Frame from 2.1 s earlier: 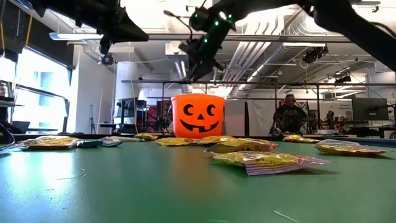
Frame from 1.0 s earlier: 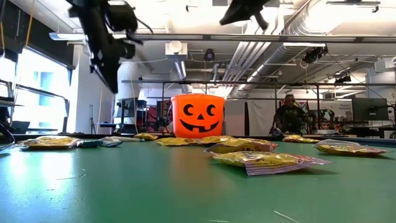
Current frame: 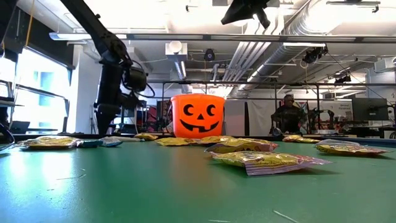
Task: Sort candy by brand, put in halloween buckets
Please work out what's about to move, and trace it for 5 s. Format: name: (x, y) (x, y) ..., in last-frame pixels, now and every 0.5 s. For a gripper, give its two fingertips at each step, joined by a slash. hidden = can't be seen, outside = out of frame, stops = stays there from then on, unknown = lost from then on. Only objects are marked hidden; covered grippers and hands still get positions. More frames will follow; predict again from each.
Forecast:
small brown and white candy bar: (119, 138) (119, 138) (119, 138) (114, 134) (114, 119) (139, 95) (176, 70) hidden hidden hidden hidden
robot's left gripper: (102, 133)/(103, 136) (108, 138)/(110, 140) (106, 140)/(108, 142) (101, 136)/(101, 137) (105, 118)/(106, 118) (124, 91)/(124, 91) (167, 64)/(167, 64) (187, 80)/(187, 80) (189, 100)/(189, 100) (192, 100)/(192, 100) (198, 68)/(198, 68)
robot's right gripper: (222, 21)/(222, 21) (222, 21)/(222, 21) (221, 21)/(221, 21) (221, 20)/(221, 20) (221, 20)/(221, 20) (220, 18)/(220, 18) (225, 11)/(225, 11) stops

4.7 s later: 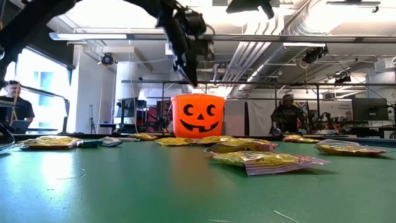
blue and white candy bar: (110, 142) (110, 142) (110, 142) (110, 142) (110, 142) (111, 142) (120, 135) (138, 118) (164, 92) (154, 108) (144, 124)
robot's left gripper: (195, 86)/(195, 86) (185, 59)/(185, 59) (110, 66)/(110, 66) (100, 104)/(95, 103) (110, 126)/(99, 128) (107, 140)/(96, 142) (106, 139)/(104, 140) (113, 132)/(113, 132) (158, 89)/(158, 89) (186, 60)/(186, 60) (193, 60)/(193, 60)

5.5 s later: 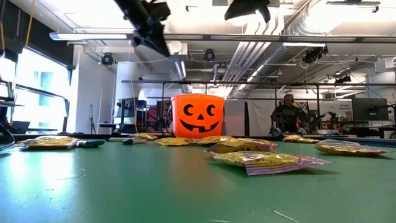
blue and white candy bar: (134, 141) (134, 141) (134, 141) (134, 141) (134, 141) (134, 141) (134, 141) (134, 141) (133, 141) (136, 136) (143, 107)
robot's left gripper: (169, 56)/(169, 56) (143, 78)/(143, 78) (131, 105)/(132, 105) (134, 122)/(142, 119) (137, 133)/(145, 134) (137, 133)/(143, 134) (136, 133)/(145, 134) (136, 133)/(145, 134) (134, 141)/(143, 141) (137, 137)/(141, 137) (142, 114)/(143, 114)
robot's right gripper: (224, 17)/(224, 17) (229, 40)/(229, 40) (230, 46)/(230, 46) (229, 49)/(229, 49) (232, 52)/(232, 52) stops

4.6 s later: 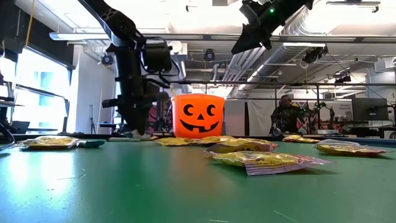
blue and white candy bar: (136, 135) (145, 99) (150, 78) hidden hidden hidden hidden hidden hidden hidden hidden
robot's left gripper: (138, 133)/(141, 133) (144, 107)/(144, 107) (169, 61)/(169, 61) (192, 72)/(192, 72) (196, 98)/(196, 98) (196, 100)/(199, 100) (207, 91)/(213, 89) (212, 67)/(218, 64) (213, 67)/(219, 64) (189, 63)/(195, 58) (173, 67)/(180, 62)
robot's right gripper: (232, 52)/(232, 52) (232, 52)/(232, 52) (232, 52)/(232, 52) (232, 53)/(232, 53) (232, 53)/(232, 53) (232, 53)/(232, 53) (231, 53)/(231, 53) (248, 98)/(248, 98) (233, 121)/(238, 127) (224, 139)/(230, 143) (226, 148)/(228, 149)

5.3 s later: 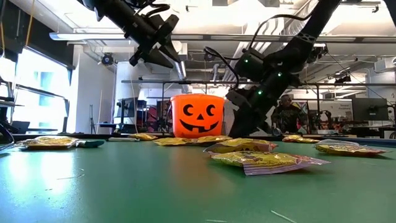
blue and white candy bar: hidden (223, 125) hidden hidden hidden hidden hidden (267, 144) (267, 144) (266, 144) (255, 141)
yellow candy packet: (213, 140) (199, 142) stops
robot's right gripper: (229, 143)/(230, 143) (230, 111)/(231, 111) (224, 86)/(224, 86) (234, 121)/(243, 127) (230, 136)/(245, 144) (233, 144)/(243, 146) (248, 142)/(251, 143) (254, 130)/(255, 131) (244, 138)/(248, 137) (243, 152)/(246, 151) (238, 148)/(238, 148)

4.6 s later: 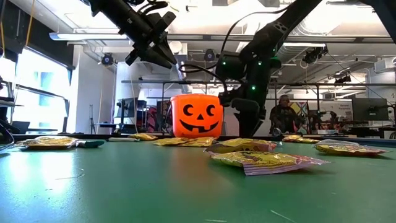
blue and white candy bar: (266, 144) (253, 140) (239, 132) (221, 112) hidden hidden hidden hidden hidden (240, 131) (236, 115)
robot's right gripper: (241, 151)/(244, 151) (237, 145)/(237, 145) (233, 125)/(233, 125) (221, 98)/(221, 98) (207, 75)/(207, 75) (235, 102)/(237, 105) (226, 131)/(238, 132) (227, 151)/(238, 151) (231, 150)/(234, 150) (231, 130)/(231, 130) (227, 109)/(227, 109)

